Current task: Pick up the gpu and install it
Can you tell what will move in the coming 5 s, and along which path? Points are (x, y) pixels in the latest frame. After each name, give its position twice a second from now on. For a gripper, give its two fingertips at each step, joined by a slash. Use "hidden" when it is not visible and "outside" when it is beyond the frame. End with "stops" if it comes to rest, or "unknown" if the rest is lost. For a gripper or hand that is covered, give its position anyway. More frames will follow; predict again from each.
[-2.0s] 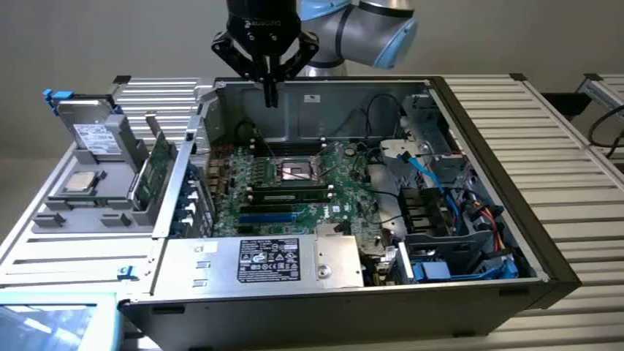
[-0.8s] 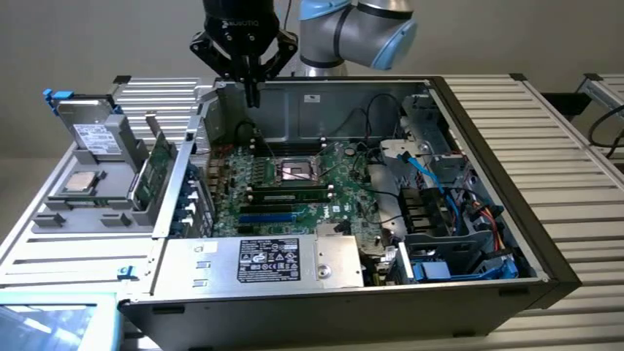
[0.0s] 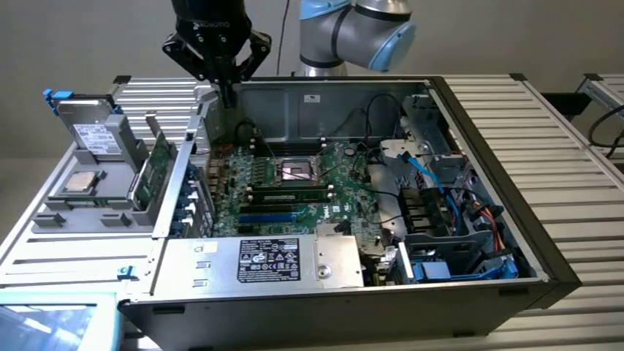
gripper: (226, 104)/(225, 104) (210, 106)/(209, 106) (194, 108)/(193, 108) (179, 111)/(177, 111) (163, 114)/(161, 114) (147, 116)/(146, 116) (132, 117)/(131, 117) (123, 117)/(121, 117) stops

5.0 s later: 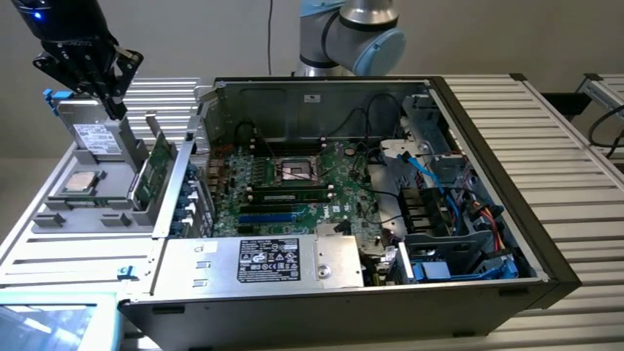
gripper: (120, 116)/(119, 116) (120, 116)/(119, 116) (125, 116)/(115, 116) (130, 116)/(110, 116) (130, 120)/(111, 120) (132, 124)/(112, 124) (135, 129)/(111, 129) (136, 136)/(112, 136) (137, 141)/(113, 140) (140, 145)/(116, 145) (141, 149)/(118, 149)

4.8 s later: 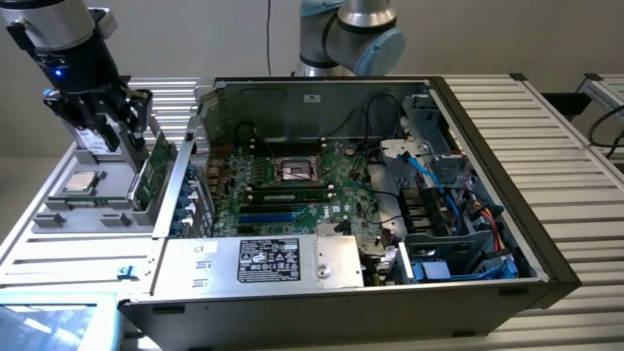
gripper: (141, 148)/(117, 147) (142, 152)/(119, 152) (144, 156)/(122, 156) (146, 160)/(124, 159) (148, 163)/(126, 163) (149, 165)/(127, 165) (151, 168)/(130, 168) (154, 169)/(133, 169) (156, 171)/(135, 171) (158, 174)/(138, 174) (161, 177)/(140, 177)

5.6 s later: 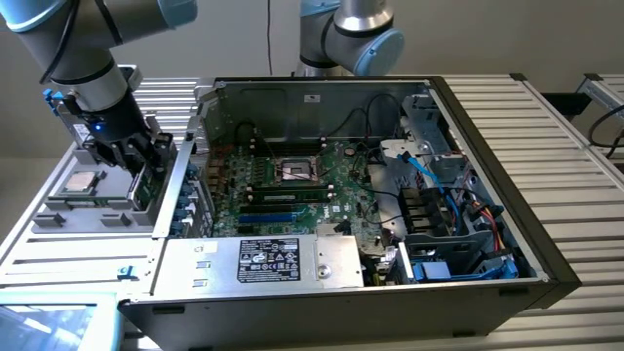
green graphics card: (151, 171) (151, 171) (151, 171) (150, 171) (147, 170) (143, 164) (138, 157) (134, 150) (129, 141) (126, 132) (122, 122)
gripper: (162, 179)/(142, 179) (160, 179)/(144, 179) (158, 179)/(147, 179) (157, 179)/(146, 179) (156, 179)/(145, 179) (152, 172)/(140, 172) (148, 163)/(137, 163) (143, 154)/(132, 154) (140, 145)/(128, 144) (138, 135)/(125, 135) (135, 124)/(121, 124)

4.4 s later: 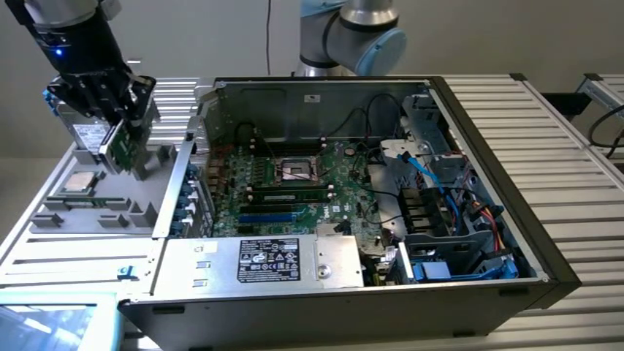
green graphics card: (127, 134) (123, 124) (122, 114) (125, 104) (136, 99) (152, 97) (168, 95) (186, 96) (204, 99) (221, 104) (241, 109)
gripper: (138, 137)/(125, 137) (135, 126)/(122, 126) (133, 115)/(119, 114) (137, 103)/(122, 103) (145, 92)/(130, 92) (163, 90)/(147, 90) (181, 89)/(166, 89) (199, 90)/(184, 89) (217, 94)/(203, 94) (235, 99)/(221, 99) (253, 103)/(239, 103)

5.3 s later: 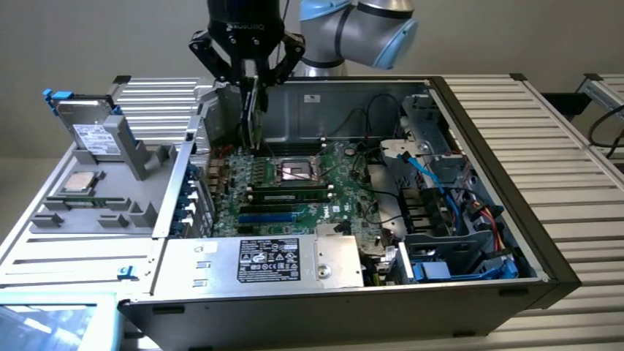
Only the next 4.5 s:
green graphics card: (253, 112) (269, 116) (282, 118) (292, 119) stops
gripper: (263, 106)/(249, 106) (280, 111)/(266, 111) (293, 115)/(279, 114) (298, 115)/(284, 115) stops

